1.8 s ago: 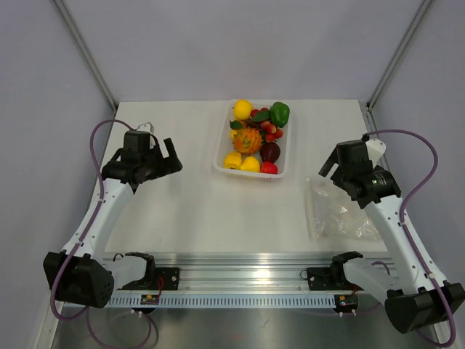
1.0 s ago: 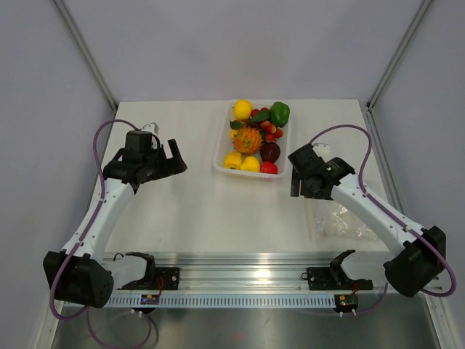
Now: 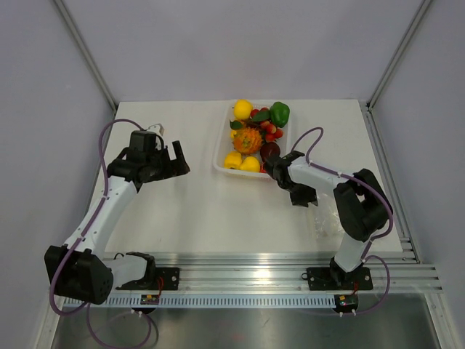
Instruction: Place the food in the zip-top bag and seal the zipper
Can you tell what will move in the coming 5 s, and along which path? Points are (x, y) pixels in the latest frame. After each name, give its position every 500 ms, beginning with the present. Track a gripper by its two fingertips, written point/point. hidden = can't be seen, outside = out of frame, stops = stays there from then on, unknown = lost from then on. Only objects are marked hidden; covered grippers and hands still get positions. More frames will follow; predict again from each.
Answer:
clear zip-top bag: (344, 209) (341, 204) (329, 194) (318, 192) (313, 193) (311, 191) (313, 186) (316, 182) (315, 175) stops
robot's left gripper: (165, 175)/(189, 169) (168, 175)/(192, 170) (234, 176)/(253, 177) (266, 189)/(282, 187) (285, 187)/(285, 187) (284, 186)/(284, 186) (282, 186)/(282, 186) (283, 173)/(290, 176) (234, 134)/(254, 137) (228, 126)/(249, 127) (227, 104)/(247, 104)
robot's right gripper: (309, 205)/(318, 204) (316, 203)/(316, 203) (305, 175)/(305, 175) (295, 179)/(295, 179) (297, 182)/(297, 182) (294, 180)/(308, 183) (306, 178)/(306, 178) (321, 168)/(321, 168) (324, 161)/(324, 161) (308, 159)/(308, 159) (307, 158)/(307, 158)

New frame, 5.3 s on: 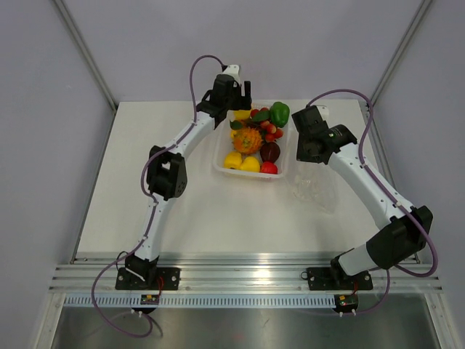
clear zip-top bag: (314, 172) (314, 172) (314, 172) (315, 172) (316, 173) (311, 170) (306, 167) (304, 167) (301, 167) (296, 167) (301, 168)
round yellow lemon: (243, 110) (243, 112) (245, 113) hidden hidden hidden (253, 115) (269, 142) (280, 160) (289, 169) (301, 180)
robot's left gripper: (231, 99)/(250, 100) (234, 103)/(252, 105) (236, 106)/(255, 110) (237, 108)/(254, 112) (238, 110)/(253, 113) (238, 110)/(253, 114) (239, 105)/(254, 109) (263, 150)/(276, 153) (270, 154)/(282, 155) (274, 158)/(290, 158) (258, 147)/(276, 153)
robot's right gripper: (306, 157)/(306, 157) (304, 158)/(304, 158) (303, 159)/(303, 159) (302, 160)/(302, 160) (302, 162)/(302, 162) (303, 162)/(303, 162) (300, 154)/(300, 154) (291, 152)/(291, 152) (293, 153)/(293, 153) (290, 152)/(290, 152) (306, 158)/(306, 158)

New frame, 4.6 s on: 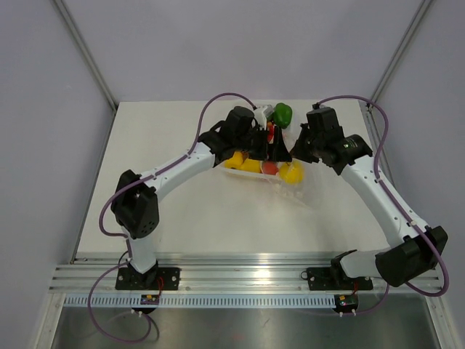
clear zip-top bag: (295, 167) (303, 168) (310, 169) (310, 170) (310, 171) (309, 171) (309, 172) (307, 171) stops
round yellow lemon: (291, 171) (303, 182) (313, 193) stops
robot's left gripper: (273, 158)/(291, 159) (246, 138)/(262, 142) (239, 157)/(258, 159) (245, 159)/(264, 165) (245, 160)/(264, 166) (248, 161)/(260, 166) (249, 151)/(254, 152) (248, 145)/(258, 148) (251, 167)/(259, 170) (250, 172)/(257, 175) (250, 171)/(255, 173)
robot's right gripper: (292, 153)/(292, 153) (311, 158)/(311, 158) (317, 157)/(317, 157) (317, 160)/(317, 160) (315, 161)/(315, 161) (315, 162)/(315, 162) (314, 162)/(314, 162) (306, 162)/(306, 162) stops

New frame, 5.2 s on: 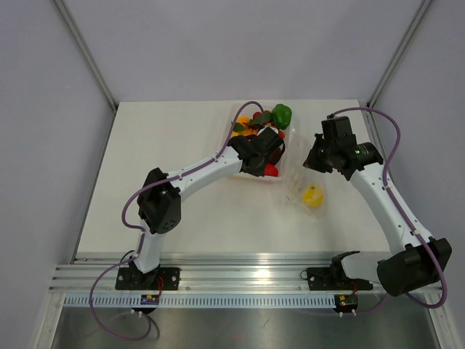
round yellow lemon: (312, 195) (312, 195) (312, 195) (315, 192) (316, 191) (303, 194) (304, 195) (319, 195) (317, 192) (320, 195) (316, 197)
yellow pear: hidden (251, 164) (251, 155) (264, 140) (286, 156) (288, 166) (291, 180) (302, 188) stops
robot's left gripper: (253, 171)/(254, 171) (253, 167)/(253, 167) (252, 152)/(252, 152) (260, 139)/(261, 139) (281, 150)/(281, 150) (286, 158)/(286, 158) (278, 158)/(297, 164) (239, 141)/(256, 143) (224, 156)/(247, 162) (223, 159)/(243, 165) (227, 164)/(242, 168)
robot's right gripper: (306, 164)/(306, 164) (306, 166)/(306, 166) (304, 166)/(304, 166) (297, 165)/(297, 165) (296, 164)/(296, 164) (299, 158)/(299, 158) (307, 162)/(307, 162) (325, 159)/(325, 159) stops

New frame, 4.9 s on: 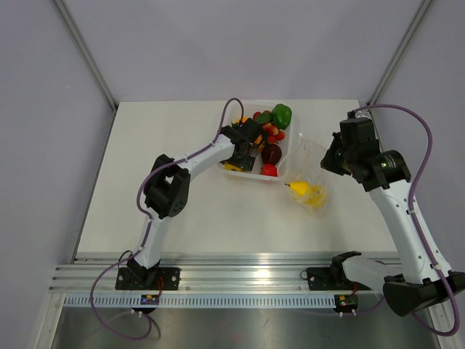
clear zip-top bag: (304, 173) (305, 173) (304, 173) (300, 172) (296, 173) (296, 176) (309, 181) (312, 182) (309, 181) stops
round yellow lemon: (315, 196) (317, 197) (312, 197) (310, 198) (308, 197) (306, 195) (319, 203) (328, 201) (325, 201) (321, 201) (320, 204)
yellow pear: (299, 189) (300, 189) (298, 190) (295, 189) (292, 189) (292, 190) (300, 197) (308, 196) (304, 197) (300, 198) (299, 200)
yellow bell pepper: (233, 163) (234, 162) (247, 146) (273, 141) (293, 153) (292, 171) (312, 181) (318, 180) (314, 180) (311, 180) (311, 184)
red tomato: (269, 172) (269, 172) (269, 172) (269, 172) (269, 172) (269, 172) (269, 172) (269, 172) (268, 171) (267, 170) (257, 142)
robot's left gripper: (225, 164)/(244, 169) (226, 161)/(241, 165) (231, 140)/(249, 144) (257, 142)/(273, 146) (283, 152)/(297, 155) (280, 159)/(300, 162) (269, 150)/(286, 153) (253, 158)/(274, 160) (255, 171)/(275, 174) (260, 174)/(272, 176) (251, 146)/(265, 147)
robot's right gripper: (324, 162)/(324, 162) (323, 162)/(323, 162) (319, 163)/(319, 163) (309, 159)/(309, 159) (308, 159)/(308, 159) (311, 159)/(311, 159) (324, 165)/(324, 165) (334, 164)/(334, 164) (332, 163)/(332, 163) (328, 162)/(328, 162) (322, 164)/(322, 164)

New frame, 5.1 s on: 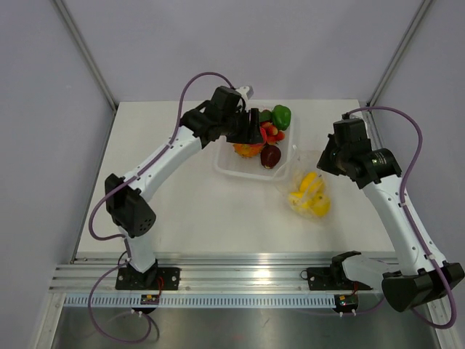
yellow pear: (299, 200) (298, 200) (296, 199) (295, 200) (301, 206) stops
yellow bell pepper: (311, 185) (310, 187) (309, 189) (309, 190) (314, 192) stops
red tomato: (256, 137) (282, 152) (298, 172) (309, 183) (314, 188) stops
robot's left gripper: (249, 141)/(263, 142) (277, 156)/(290, 160) (285, 169)/(306, 174) (277, 146)/(292, 149) (259, 148)/(278, 149) (257, 153)/(277, 151) (259, 153)/(278, 146) (260, 159)/(278, 149) stops
robot's right gripper: (320, 164)/(320, 164) (314, 161)/(314, 161) (318, 162)/(318, 162) (322, 167)/(322, 167) (328, 171)/(328, 171) (329, 172)/(329, 172) (327, 171)/(327, 171) (325, 169)/(325, 169) stops

